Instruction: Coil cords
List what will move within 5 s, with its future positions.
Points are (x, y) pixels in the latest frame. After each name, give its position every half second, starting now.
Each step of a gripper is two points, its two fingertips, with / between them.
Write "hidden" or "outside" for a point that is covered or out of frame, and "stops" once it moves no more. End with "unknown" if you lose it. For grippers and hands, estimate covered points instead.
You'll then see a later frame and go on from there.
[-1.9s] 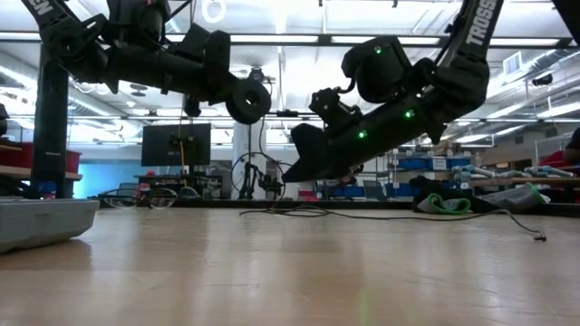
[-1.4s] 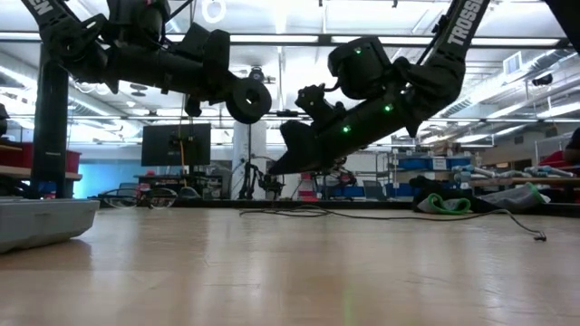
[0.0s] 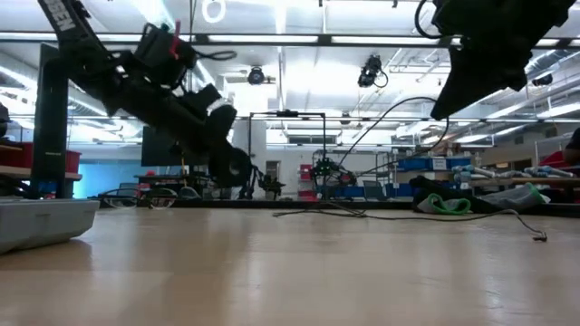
black spool: (231, 168) (231, 177) (230, 186) (230, 194) (231, 193) (232, 191) (232, 192) (231, 192) (230, 193) (233, 193) (234, 166)
thin black cord: (399, 186) (405, 181) (412, 176) (418, 169) (421, 155) (425, 141) (426, 156) (426, 190) (428, 213) stops
robot's left gripper: (241, 158)/(241, 158) (239, 187)/(239, 187) (237, 188)/(237, 188) (239, 186)/(239, 186) (240, 185)/(240, 185) (244, 180)/(244, 180) (239, 186)/(239, 186) (240, 186)/(240, 186) (241, 186)/(241, 186) (246, 185)/(246, 185) (248, 157)/(248, 157)
robot's right gripper: (433, 118)/(433, 118) (453, 96)/(453, 96) (545, 24)/(545, 24) outside outside outside outside outside (453, 118)/(465, 128) (335, 80)/(346, 93) (304, 138)/(316, 143)

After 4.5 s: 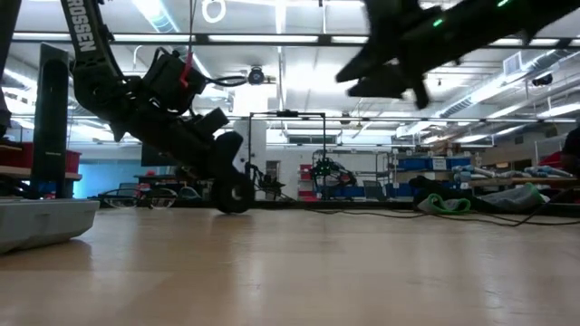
black spool: (233, 193) (234, 166) (229, 133) (227, 112) (229, 108) (229, 111) (227, 118) (217, 136) (193, 151) (188, 154) (190, 145)
thin black cord: (430, 215) (430, 215) (416, 211) (407, 209) (406, 208) (406, 209) (406, 210) (404, 211) (396, 213) stops
robot's left gripper: (246, 185)/(246, 185) (248, 157)/(248, 157) (245, 124)/(245, 124) (243, 107)/(243, 107) (246, 99)/(246, 99) (238, 118)/(238, 118) (239, 116)/(239, 116) (230, 130)/(230, 130) (200, 147)/(200, 147) (204, 142)/(204, 142) (208, 130)/(208, 130)
robot's right gripper: (335, 80)/(346, 93) (304, 138)/(316, 143) (264, 139)/(274, 137) (261, 144)/(268, 143) (268, 152)/(268, 152) (265, 150)/(265, 150) (268, 151)/(273, 151) (280, 142)/(289, 141) (266, 152)/(275, 155) (229, 159)/(240, 160) (212, 139)/(220, 141)

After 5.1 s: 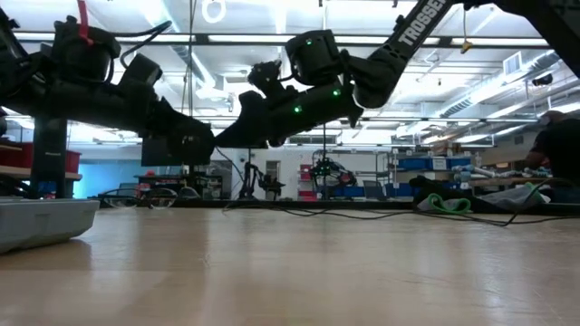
black spool: (190, 142) (195, 137) (195, 137) (204, 148) (210, 172) (212, 181) (212, 186) (220, 185) (236, 175) (245, 155) (254, 135)
robot's left gripper: (209, 126)/(209, 126) (214, 119)/(214, 119) (214, 119)/(214, 119) (217, 123)/(217, 118) (208, 137)/(206, 136) (208, 172)/(204, 170) (209, 176)/(209, 176) (208, 179)/(208, 179) (228, 169)/(228, 169) (238, 137)/(238, 137) (243, 129)/(243, 129)
robot's right gripper: (211, 142)/(218, 144) (213, 143)/(214, 143) (214, 144)/(214, 144) (218, 153)/(218, 153) (224, 173)/(224, 173) (225, 179)/(225, 179) (227, 181)/(227, 181) (239, 181)/(242, 183) (318, 162)/(320, 163) (337, 147)/(339, 149) (322, 123)/(324, 126)

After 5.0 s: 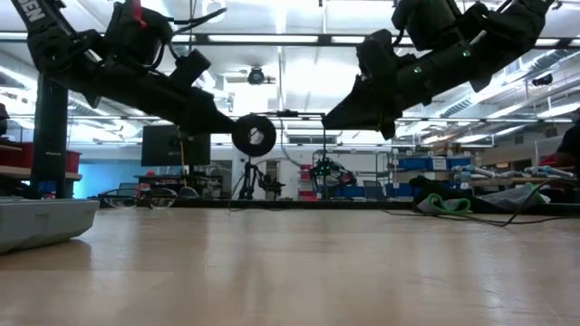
black spool: (254, 135) (252, 145) (253, 152) (261, 146) (268, 131) (270, 111) (269, 100) (269, 95) (270, 91) (272, 66) (268, 81)
thin black cord: (401, 210) (400, 210) (399, 210) (399, 211) (399, 210) (399, 203) (398, 199) stops
robot's left gripper: (243, 129)/(243, 129) (244, 143)/(244, 143) (242, 148)/(242, 148) (247, 148)/(247, 148) (261, 130)/(261, 130) (263, 106)/(263, 106) (257, 101)/(257, 101) (258, 97)/(258, 97) (260, 92)/(260, 92) (262, 69)/(262, 69) (259, 85)/(259, 85)
robot's right gripper: (322, 123)/(324, 126) (291, 155)/(292, 156) (301, 135)/(302, 135) (305, 150)/(306, 150) (338, 119)/(338, 120) (291, 132)/(293, 132) (293, 133)/(299, 132) (290, 128)/(299, 127) (295, 130)/(295, 130) (296, 145)/(297, 145) (287, 136)/(287, 136)

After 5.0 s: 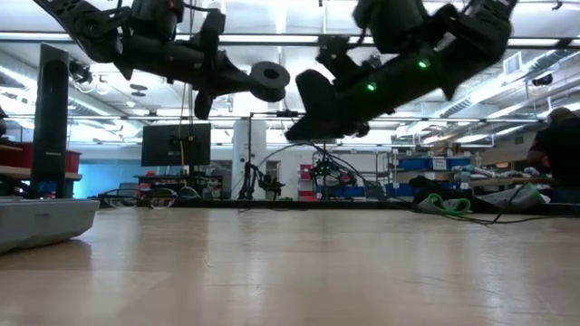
black spool: (268, 81) (263, 120) (261, 124) (258, 133) (270, 109) (268, 110) (260, 129) (259, 143) (257, 151) (259, 137) (261, 106)
thin black cord: (395, 198) (385, 201) (385, 206) (385, 204) (384, 204) (381, 200) (379, 200) (379, 206) (380, 209) (382, 211) (385, 212)
robot's left gripper: (259, 85)/(259, 85) (253, 119)/(253, 119) (252, 120)/(252, 120) (247, 132)/(247, 132) (261, 103)/(261, 103) (257, 110)/(257, 110) (249, 128)/(249, 128) (248, 141)/(248, 141) (244, 152)/(244, 152) (246, 143)/(246, 143) (250, 105)/(250, 105)
robot's right gripper: (287, 136)/(287, 136) (258, 120)/(258, 120) (287, 150)/(287, 150) (303, 147)/(303, 147) (300, 153)/(300, 153) (255, 108)/(255, 108) (256, 109)/(256, 109) (225, 120)/(225, 120) (258, 128)/(258, 128) (290, 154)/(291, 155) (304, 191)/(312, 192)

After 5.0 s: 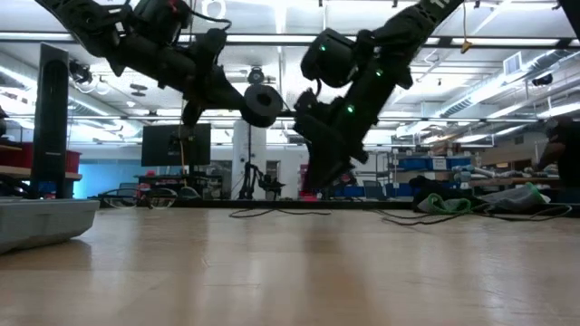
black spool: (261, 106) (256, 101) (255, 106) (255, 106) (255, 105) (255, 106) (254, 108) (254, 109) (256, 103) (259, 94) (261, 92)
thin black cord: (385, 212) (399, 210) (403, 206) (400, 206) stops
robot's left gripper: (250, 105)/(250, 105) (246, 101)/(246, 101) (244, 105)/(244, 105) (244, 106)/(244, 106) (244, 105)/(244, 105) (244, 105)/(244, 105) (243, 108)/(243, 108) (243, 108)/(243, 108) (246, 103)/(246, 102) (249, 94)/(249, 94) (250, 91)/(250, 91)
robot's right gripper: (304, 191)/(312, 192) (347, 211)/(353, 209) (367, 194)/(368, 194) (356, 185)/(362, 187) (321, 140)/(330, 146) (304, 146)/(312, 151) (319, 142)/(321, 143) (316, 115)/(320, 120) (312, 112)/(321, 122) (315, 116)/(323, 124) (320, 119)/(321, 120)

